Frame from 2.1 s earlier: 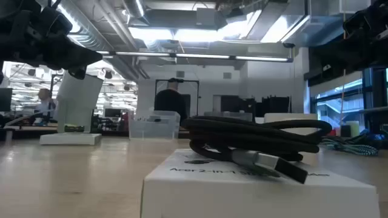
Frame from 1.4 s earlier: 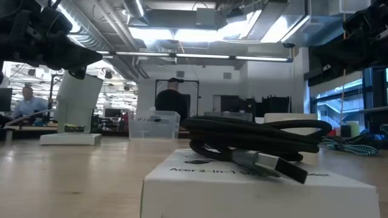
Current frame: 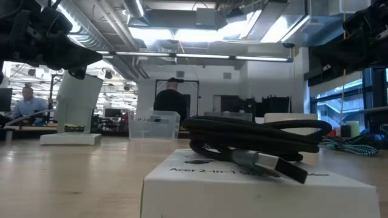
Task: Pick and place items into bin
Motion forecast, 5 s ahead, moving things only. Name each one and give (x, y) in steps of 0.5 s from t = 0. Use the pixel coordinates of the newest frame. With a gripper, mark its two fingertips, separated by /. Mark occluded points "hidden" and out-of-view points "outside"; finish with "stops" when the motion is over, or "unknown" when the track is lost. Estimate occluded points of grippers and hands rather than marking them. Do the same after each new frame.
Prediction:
robot's left gripper: (102, 58)/(101, 58) (102, 58)/(101, 58) (102, 58)/(102, 57) (104, 57)/(104, 57) (117, 40)/(117, 40) (99, 24)/(98, 24) outside outside outside outside (5, 105)/(2, 105)

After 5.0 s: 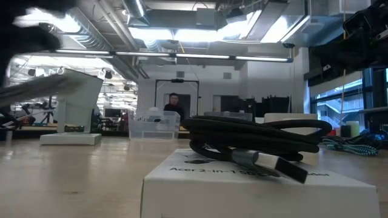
coiled grey cable: (32, 90) (143, 44) (166, 76) (162, 103) (155, 121) (155, 128) (155, 132) stops
robot's left gripper: (5, 105)/(2, 105) (157, 42)/(158, 41) (172, 73)/(173, 73) (165, 111)/(166, 110) (163, 115)/(164, 115) (160, 124)/(164, 123) (159, 124)/(160, 124) (161, 111)/(162, 111) (174, 75)/(174, 75) (181, 60)/(181, 60) (206, 51)/(206, 51)
robot's right gripper: (314, 51)/(312, 52) (314, 51)/(312, 52) (314, 51)/(312, 52) (314, 50)/(312, 52) (314, 51)/(312, 52) (314, 50)/(312, 52) (314, 50)/(312, 52) (314, 51)/(312, 52) (314, 50)/(312, 52) (314, 51)/(312, 52) (312, 39)/(312, 39)

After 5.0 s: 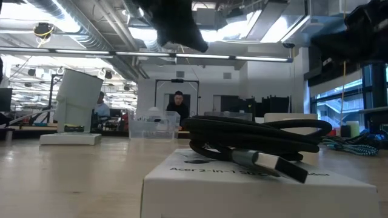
small white charger: hidden hidden hidden hidden hidden hidden hidden hidden (230, 113) (225, 94) (219, 100)
robot's left gripper: (206, 51)/(206, 51) (159, 55)/(159, 55) (123, 47)/(123, 47) (114, 51)/(114, 51) (114, 51)/(114, 51) (116, 54)/(116, 54) stops
robot's right gripper: (312, 39)/(312, 39) (289, 24)/(289, 24) (244, 45)/(244, 45) (233, 90)/(231, 90) (234, 124)/(219, 122) (233, 138)/(216, 135) (227, 139)/(217, 136) (229, 137)/(221, 136) (230, 109)/(226, 110) (221, 74)/(222, 75) (213, 108)/(215, 108)

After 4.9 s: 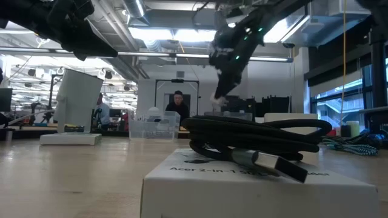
robot's left gripper: (118, 55)/(118, 55) (118, 55)/(118, 55) (118, 55)/(118, 55) (118, 55)/(118, 55) (118, 55)/(118, 55) (118, 55)/(118, 55) (115, 52)/(115, 52) (128, 34)/(128, 34) (156, 40)/(156, 40) (156, 52)/(156, 52) (136, 34)/(136, 34)
robot's right gripper: (214, 99)/(216, 100) (215, 130)/(217, 130) (217, 132)/(219, 131) (216, 130)/(220, 129) (215, 101)/(220, 102) (225, 56)/(228, 59) (250, 62)/(251, 63) (316, 88)/(317, 88) outside outside outside

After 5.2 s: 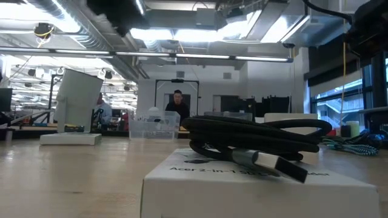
coiled black USB cable: (255, 145) (255, 145) (255, 145) (255, 144) (254, 143) (244, 53) (217, 11) (181, 53) (160, 91) (152, 104) (151, 112)
white Acer card reader box: (259, 188) (259, 188) (259, 188) (259, 188) (245, 186) (238, 185) stops
robot's left gripper: (150, 28)/(150, 28) (232, 57)/(232, 56) (248, 101)/(255, 95) (238, 142)/(243, 143) (240, 140)/(241, 140) (253, 59)/(253, 58) (220, 8)/(220, 7) (180, 63)/(180, 63) (150, 92)/(150, 92) (152, 106)/(152, 106) (158, 101)/(158, 101)
robot's right gripper: outside outside outside outside outside outside outside (387, 108)/(387, 108) (385, 108)/(386, 109) (386, 109)/(386, 109) (383, 109)/(383, 109)

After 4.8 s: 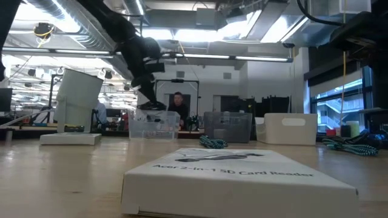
coiled black USB cable: (152, 107) (150, 121) (154, 127) (155, 130) stops
robot's left gripper: (155, 102)/(155, 102) (156, 115)/(156, 115) (162, 118)/(161, 119) (157, 109)/(156, 112) (172, 68)/(173, 68) (185, 40)/(185, 40) (79, 40)/(79, 40) outside outside outside outside
robot's right gripper: (386, 109)/(387, 109) (377, 109)/(378, 110) (377, 109)/(378, 110) (378, 110)/(379, 110) (362, 107)/(362, 107) (360, 106)/(360, 106) (348, 103)/(349, 103) (346, 102)/(346, 102) (343, 100)/(343, 100) stops

